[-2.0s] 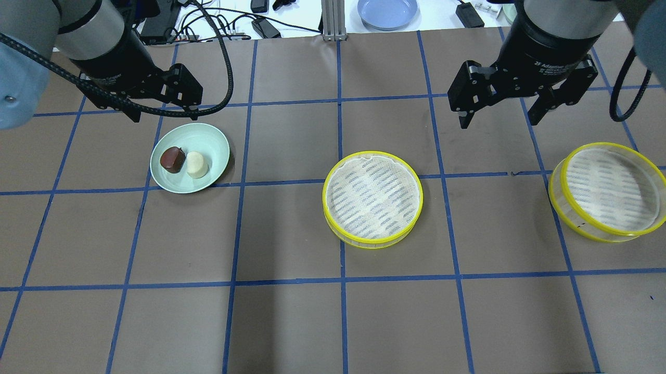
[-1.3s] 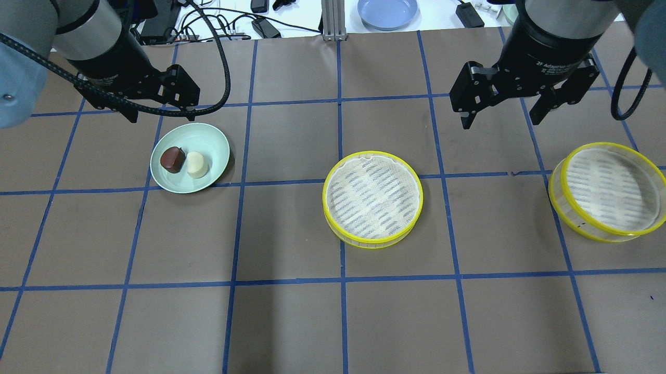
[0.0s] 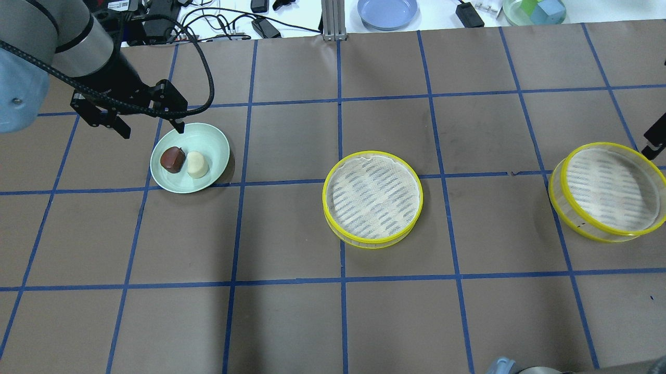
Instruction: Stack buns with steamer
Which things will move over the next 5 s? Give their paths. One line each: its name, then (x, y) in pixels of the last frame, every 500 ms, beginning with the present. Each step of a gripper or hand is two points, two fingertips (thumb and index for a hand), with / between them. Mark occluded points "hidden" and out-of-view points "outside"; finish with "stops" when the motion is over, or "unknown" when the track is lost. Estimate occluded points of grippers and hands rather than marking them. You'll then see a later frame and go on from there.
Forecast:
white bun: (197, 164) (197, 164) (197, 164) (197, 164) (197, 161) (210, 144) (271, 146) hidden hidden hidden (365, 199)
yellow-rimmed steamer tray: (609, 192) (609, 192) (610, 193) (613, 196) (616, 191) (601, 179) (560, 171) (535, 170) (526, 171) (515, 171) (494, 171)
robot's left gripper: (131, 134)/(181, 129) (145, 134)/(188, 126) (171, 148)/(206, 136) (183, 160)/(214, 149) (195, 162)/(205, 158) (200, 137)/(205, 135) (268, 132)/(272, 130) (334, 165)/(338, 164) (348, 194)/(352, 193) (345, 198)/(357, 197) (327, 188)/(365, 184)
robot's right gripper: (647, 156)/outside (657, 169)/outside (653, 182)/outside (653, 184)/(664, 181) outside (653, 166)/(657, 165) (609, 159)/(613, 159) (588, 165)/(592, 165) (585, 168)/(589, 168) (570, 170)/(575, 170) (547, 172)/(551, 173)

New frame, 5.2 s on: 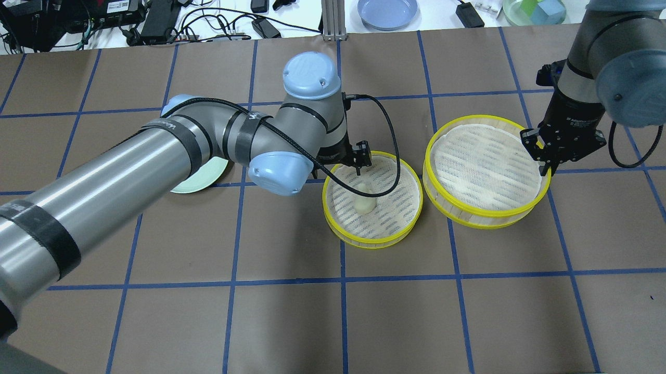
brown bun: hidden (173, 159) (173, 159) (173, 159) (173, 159) (173, 159) (173, 159) (173, 158) (187, 151) (218, 136) (287, 140)
yellow-rimmed steamer tray: (487, 171) (442, 170) (399, 173) (380, 179) (376, 183) (376, 185) (374, 186) stops
robot's left gripper: (317, 176)/(356, 173) (260, 129)/(299, 125) (194, 122)/(233, 124) (163, 130)/(199, 136) (153, 134)/(186, 142) (157, 134)/(187, 144) (161, 144)/(190, 154) (171, 153)/(183, 157) (179, 142)/(184, 143) (213, 126)/(217, 126) (287, 130)/(291, 129)
robot's right gripper: (542, 173)/(547, 173) (497, 177)/(502, 178) (448, 182)/(452, 182) (430, 186)/(434, 186) (426, 189)/(430, 190) (426, 192)/(430, 193) (425, 194)/(429, 194) (422, 196)/(426, 197) (416, 196)/(430, 198) (406, 155)/(452, 159) (431, 98)/(486, 101)

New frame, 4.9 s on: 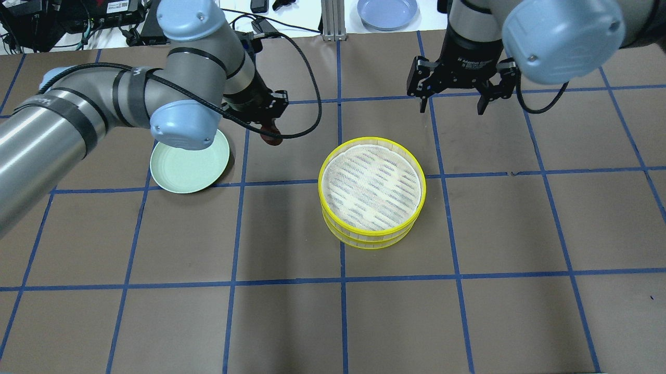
brown bun: (271, 134) (331, 159) (344, 174) (340, 167) stops
human hand: outside outside (459, 16)/(464, 26) (457, 16)/(462, 27) (449, 17)/(454, 27) (438, 19)/(445, 26) (441, 14)/(452, 23) outside outside outside outside
robot's left gripper: (268, 126)/(272, 125) (327, 152)/(332, 150) (337, 165)/(344, 162) (330, 174)/(361, 161) (302, 152)/(344, 144) (268, 138)/(312, 131) (193, 113)/(242, 113) (128, 113)/(181, 113) (108, 118)/(163, 118) (105, 124)/(160, 124) (109, 130)/(163, 129)
robot's right gripper: (424, 109)/(477, 111) (454, 74)/(513, 78) (477, 64)/(536, 65) (479, 60)/(539, 60) (471, 58)/(530, 60) (469, 63)/(527, 65) (466, 64)/(524, 67) (458, 64)/(514, 68) (457, 60)/(514, 64) (465, 57)/(524, 61) (464, 57)/(522, 60)

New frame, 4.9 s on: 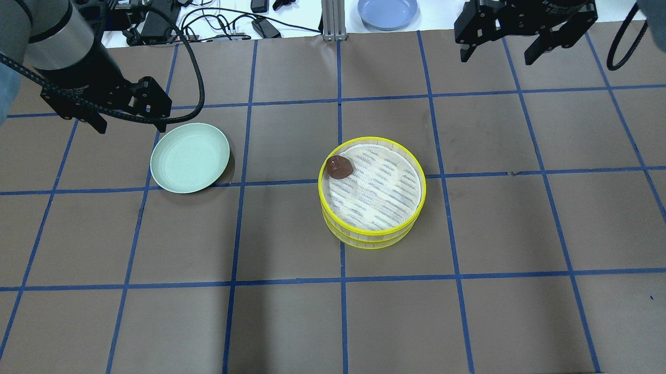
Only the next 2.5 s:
robot's right gripper: (464, 57)/(523, 60) (466, 58)/(524, 61) (474, 78)/(534, 80) (481, 92)/(542, 92) stops

